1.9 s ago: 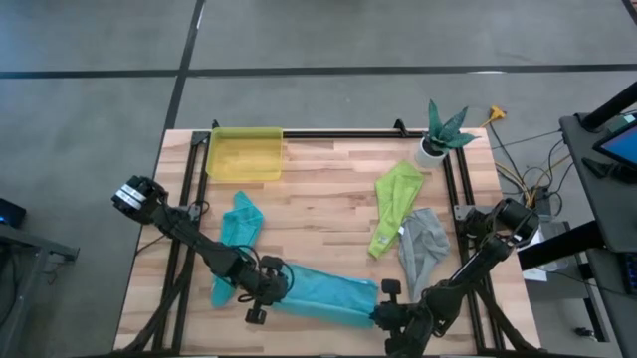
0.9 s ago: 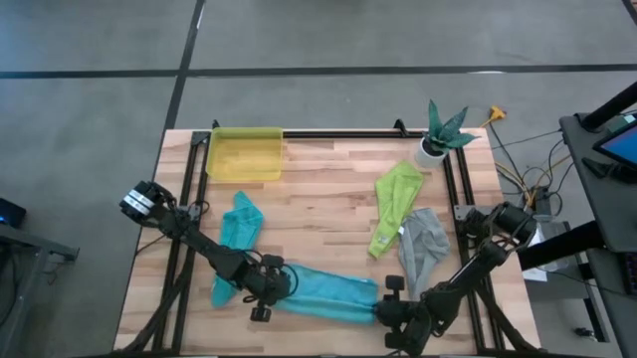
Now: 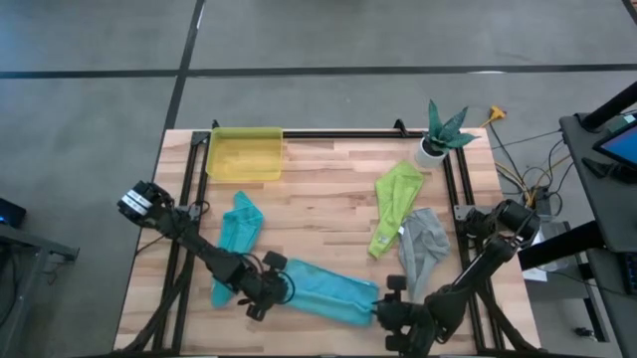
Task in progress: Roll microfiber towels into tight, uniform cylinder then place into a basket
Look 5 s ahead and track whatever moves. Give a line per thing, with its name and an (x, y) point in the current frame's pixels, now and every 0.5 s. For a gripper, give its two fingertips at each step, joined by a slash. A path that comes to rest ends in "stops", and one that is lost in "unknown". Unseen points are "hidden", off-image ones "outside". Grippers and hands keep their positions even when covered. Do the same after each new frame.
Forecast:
robot's right gripper: (372, 310)/(372, 304) (370, 317)/(370, 311) (365, 339)/(364, 334) (362, 331)/(362, 324) (361, 332)/(361, 316) (358, 329)/(359, 317) (358, 328)/(358, 318) (358, 325)/(358, 322) (358, 330)/(358, 330) (363, 325)/(363, 324) (365, 324)/(365, 324)

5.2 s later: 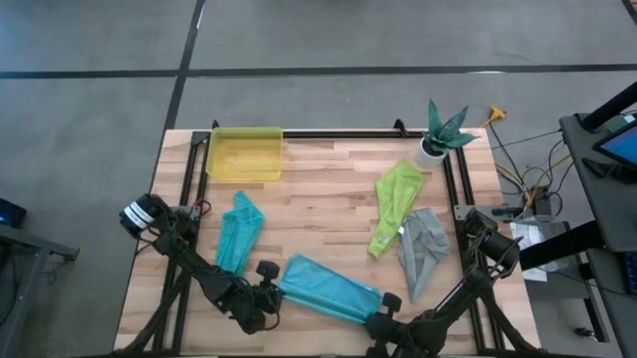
blue microfiber towel: (329, 288) (328, 290) (326, 294) (326, 299) (326, 304) (327, 306) (328, 308) stops
robot's left gripper: (282, 296)/(282, 296) (282, 294)/(282, 294) (282, 294)/(282, 294) (276, 297)/(276, 297) (279, 298)/(279, 299) (280, 294)/(279, 295) (282, 282)/(280, 291) (277, 289)/(274, 301) (265, 317)/(260, 329) (284, 333)/(278, 342) (299, 320)/(294, 329)
robot's right gripper: (364, 325)/(364, 325) (365, 325)/(365, 325) (362, 335)/(362, 335) (362, 342)/(362, 342) (362, 350)/(362, 350) stops

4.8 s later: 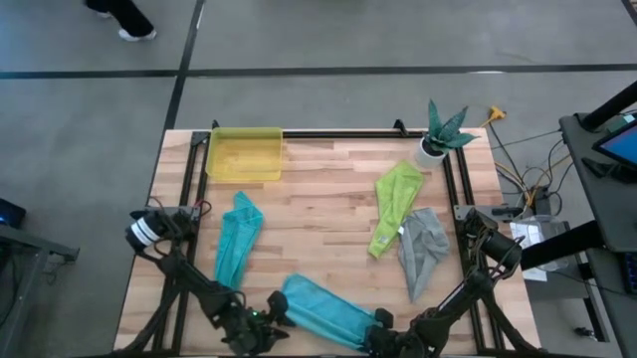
robot's left gripper: (296, 326)/(290, 335) (303, 310)/(298, 319) (302, 308)/(297, 317) stops
robot's right gripper: (361, 351)/(361, 351) (361, 351)/(361, 351) (360, 350)/(360, 350) (359, 346)/(359, 346) (360, 343)/(360, 342) (360, 355)/(359, 342) outside (356, 356)/(355, 350) (355, 346)/(355, 343) (347, 344)/(347, 341) (340, 336)/(340, 334)

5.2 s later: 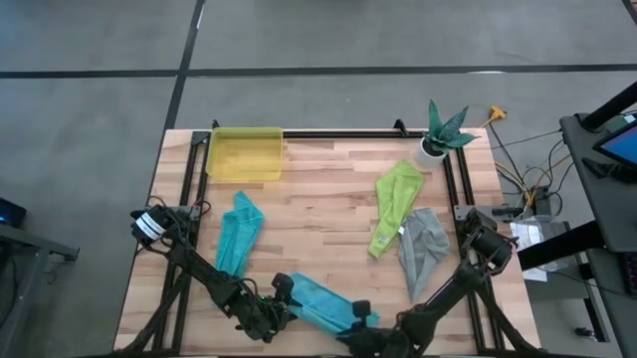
robot's left gripper: (302, 304)/(298, 315) (302, 305)/(298, 315) (302, 305)/(298, 315) (302, 307)/(298, 317) (306, 324)/(300, 333) (316, 317)/(311, 325) (319, 308)/(315, 317) (320, 301)/(317, 311) (320, 315)/(316, 325) (320, 311)/(317, 318) (319, 315)/(319, 315)
robot's right gripper: (336, 338)/(336, 336) (335, 335)/(335, 333) (338, 330)/(338, 328) (337, 327)/(337, 325) (338, 322)/(338, 320) stops

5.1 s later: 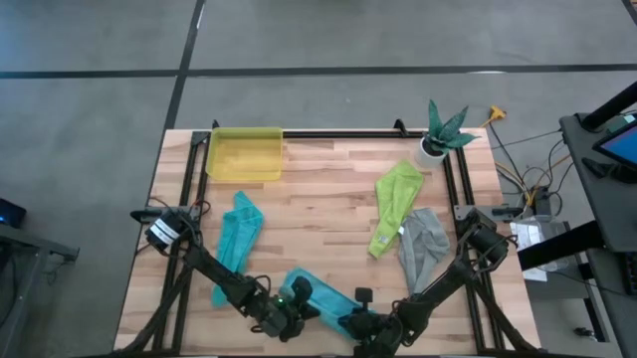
robot's left gripper: (319, 314)/(319, 314) (323, 305)/(323, 305) (323, 300)/(323, 300) (323, 300)/(323, 300) (323, 300)/(323, 300) (323, 301)/(323, 301) (316, 315)/(316, 315) (315, 314)/(315, 314) (315, 310)/(315, 310) (314, 303)/(314, 303) (317, 298)/(312, 304)
robot's right gripper: (339, 322)/(339, 320) (338, 323)/(338, 321) (333, 328)/(333, 326) (325, 317)/(325, 315) (320, 320)/(320, 318) (326, 317)/(326, 316) (326, 316)/(326, 316) (328, 311)/(328, 310) stops

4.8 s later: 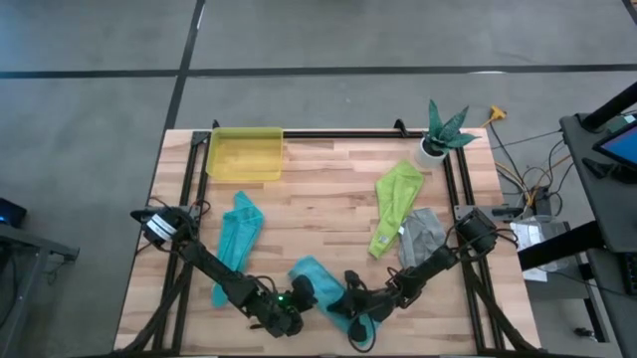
robot's left gripper: (317, 299)/(313, 303) (317, 298)/(313, 302) (316, 297)/(313, 300) (319, 295)/(316, 298) (318, 298)/(318, 298) (317, 301)/(317, 301) (320, 297)/(320, 297) (321, 297)/(321, 297) (321, 297)/(321, 297) (325, 296)/(325, 296) (321, 299)/(321, 299)
robot's right gripper: (327, 309)/(327, 309) (327, 310)/(327, 309) (327, 310)/(327, 310) (327, 310)/(327, 310) (327, 311)/(327, 310) (326, 318)/(326, 318) (330, 319)/(330, 318) (344, 287)/(344, 287) (343, 295)/(343, 294) (342, 296)/(343, 296) (338, 295)/(338, 295)

